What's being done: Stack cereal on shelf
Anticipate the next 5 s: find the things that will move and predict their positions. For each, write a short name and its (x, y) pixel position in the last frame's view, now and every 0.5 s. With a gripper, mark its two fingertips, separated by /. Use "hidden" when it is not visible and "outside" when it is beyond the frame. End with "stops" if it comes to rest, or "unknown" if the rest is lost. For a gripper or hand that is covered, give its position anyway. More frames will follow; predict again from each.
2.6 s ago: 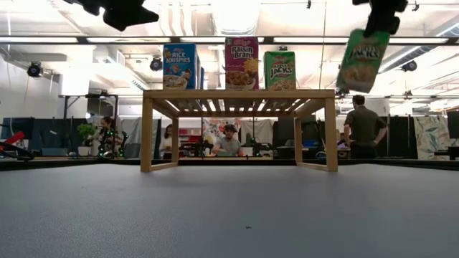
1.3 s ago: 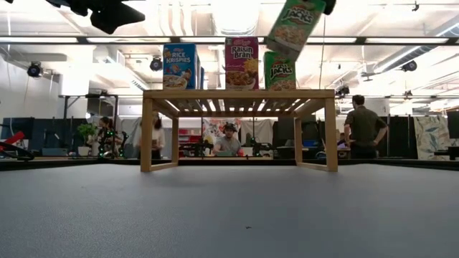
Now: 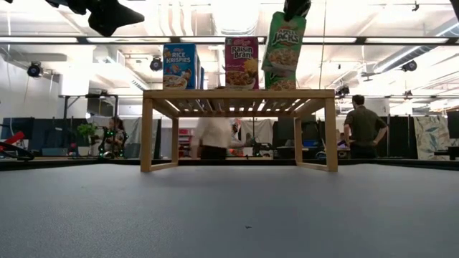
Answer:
green Apple Jacks cereal box: (284, 43) (308, 45) (300, 56) (293, 63) stops
robot's left gripper: (143, 18)/outside (143, 18)/outside (147, 15)/outside (148, 16)/outside (147, 18)/outside (147, 18)/outside (147, 18)/outside outside outside (123, 13)/outside (108, 22)/(97, 4)
robot's right gripper: (283, 16)/(282, 22) (311, 15)/(308, 23) (297, 28)/(295, 34) (288, 39)/(286, 44) (290, 40)/(288, 45) (289, 38)/(287, 44) (304, 12)/(301, 20) outside/(314, 3) (329, 10)/(327, 19) (335, 39)/(332, 47) (357, 22)/(352, 32)

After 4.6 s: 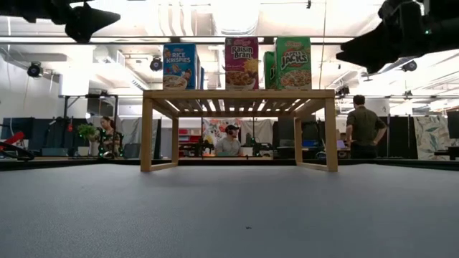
robot's left gripper: (121, 16)/outside (109, 28)/(98, 9) (115, 54)/(106, 38) (115, 62)/(110, 56) (110, 59)/(110, 59) (111, 61)/(111, 61) (110, 58)/(110, 58) stops
robot's right gripper: (338, 39)/(334, 48) (356, 37)/(351, 46) (351, 71)/(347, 78) (350, 85)/(347, 91) (349, 81)/(348, 84) (349, 82)/(349, 82) (350, 78)/(350, 78) stops

